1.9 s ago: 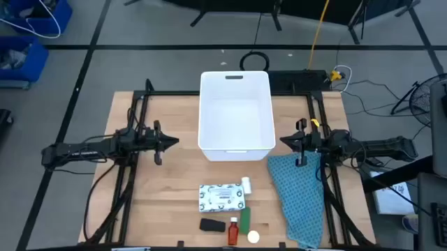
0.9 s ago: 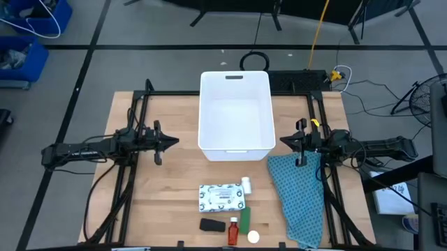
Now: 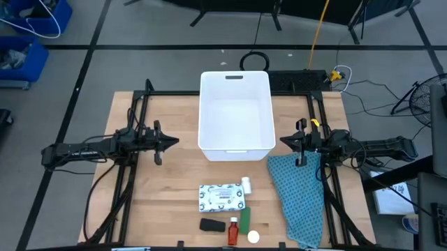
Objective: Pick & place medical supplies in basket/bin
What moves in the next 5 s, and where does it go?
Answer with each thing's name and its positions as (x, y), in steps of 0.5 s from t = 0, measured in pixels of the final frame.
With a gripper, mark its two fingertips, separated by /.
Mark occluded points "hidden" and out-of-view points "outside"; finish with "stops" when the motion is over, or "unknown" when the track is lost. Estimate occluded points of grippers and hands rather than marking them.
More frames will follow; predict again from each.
patterned pack of wipes: (221, 197) (221, 197) (221, 197) (221, 197) (221, 197) (221, 197) (221, 197) (221, 197) (221, 197) (221, 195) (186, 201)
black rectangular pad: (212, 225) (212, 225) (212, 225) (212, 225) (212, 225) (212, 225) (212, 225) (212, 225) (212, 225) (212, 226) (213, 236)
robot's left gripper: (179, 140)/(179, 141) (179, 140)/(179, 141) (179, 140)/(179, 141) (178, 138)/(178, 139) (182, 150)/(182, 151) (191, 163)/(191, 167) (196, 188)/(188, 200) (207, 196)/(199, 207) (210, 197)/(204, 205) (204, 199)/(204, 199) (188, 186)/(188, 186)

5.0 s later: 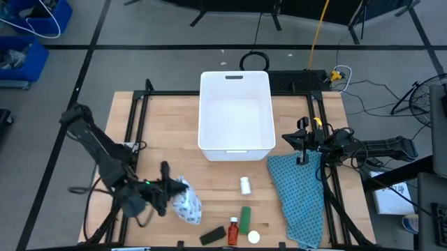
patterned pack of wipes: (186, 201) (178, 169) (172, 143) (187, 111) (234, 112) (244, 117) stops
robot's left gripper: (188, 186)/(188, 186) (169, 147)/(169, 147) (161, 133)/(161, 133) (169, 94)/(169, 94) (235, 99)/(235, 99) (239, 113)/(239, 113) (238, 117)/(238, 123) (205, 111)/(205, 112) (191, 143)/(191, 143) (190, 147)/(190, 147) (190, 147)/(190, 148)

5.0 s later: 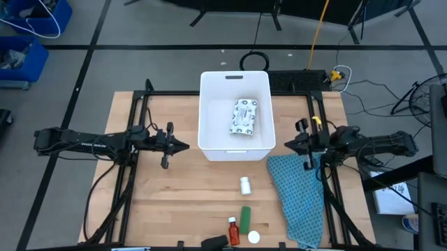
orange pill bottle with white cap: (254, 236) (254, 236) (254, 236) (254, 236) (254, 236) (254, 236) (254, 236) (254, 236) (254, 234) (254, 231) (263, 201)
robot's right gripper: (286, 144)/(286, 144) (263, 183)/(263, 183) (252, 227)/(250, 215) (254, 231)/(252, 217) (256, 242)/(254, 227) (257, 249)/(255, 232) (255, 247)/(253, 230) (252, 246)/(251, 229) (251, 244)/(250, 228) (248, 240)/(248, 225) (250, 234)/(249, 225)

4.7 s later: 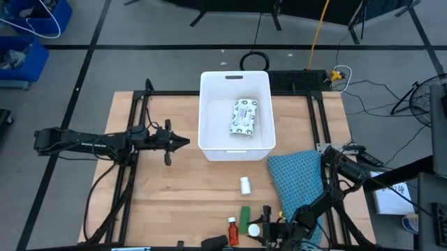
orange pill bottle with white cap: (254, 230) (268, 182) (282, 134) (269, 104) (239, 85) (224, 98) hidden hidden hidden hidden (229, 122)
robot's left gripper: (190, 141)/(190, 142) (190, 141)/(190, 142) (190, 139)/(190, 140) (189, 135)/(190, 137) stops
robot's right gripper: (247, 235)/(247, 225) (252, 227)/(251, 216) (275, 134)/(279, 123) (267, 98)/(272, 89) (230, 83)/(231, 75) (218, 104)/(218, 97) (222, 110)/(221, 103) (222, 122)/(221, 115) (225, 126)/(223, 119) (225, 128)/(222, 119) (223, 120)/(221, 110)

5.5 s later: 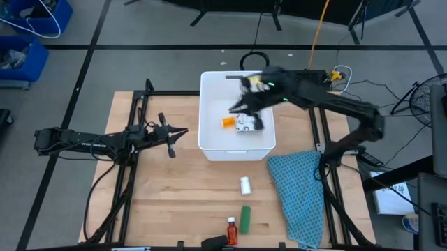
robot's left gripper: (188, 129)/(189, 130) (188, 128)/(188, 130) (188, 128)/(188, 130) (188, 129)/(188, 131) (189, 125)/(190, 127) (214, 133)/(214, 135) (245, 166)/(242, 171) (255, 187)/(241, 192) (254, 187)/(240, 191) (253, 186)/(238, 188) (251, 184)/(236, 187)
robot's right gripper: (231, 114)/(230, 112) (270, 139)/(270, 139) (276, 142)/(276, 142) (276, 141)/(276, 141) (276, 142)/(276, 142) (278, 140)/(278, 140) (281, 139)/(281, 139) (279, 140)/(279, 140) (278, 143)/(278, 143) stops

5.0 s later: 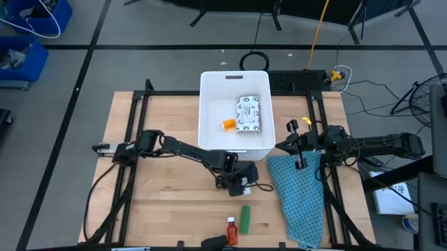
small white pill bottle: (246, 185) (244, 185) (242, 185) (245, 185) (251, 184) (246, 172) (201, 131) (185, 117) (177, 110) (184, 99) (201, 91)
robot's left gripper: (251, 184)/(236, 187) (248, 185)/(234, 187) (243, 185)/(236, 187) (245, 181)/(237, 183) (252, 183)/(244, 186) (250, 165)/(242, 172) (203, 126)/(197, 136) (187, 114)/(184, 123) (176, 109)/(178, 117) (177, 99)/(179, 105) (221, 92)/(223, 99)

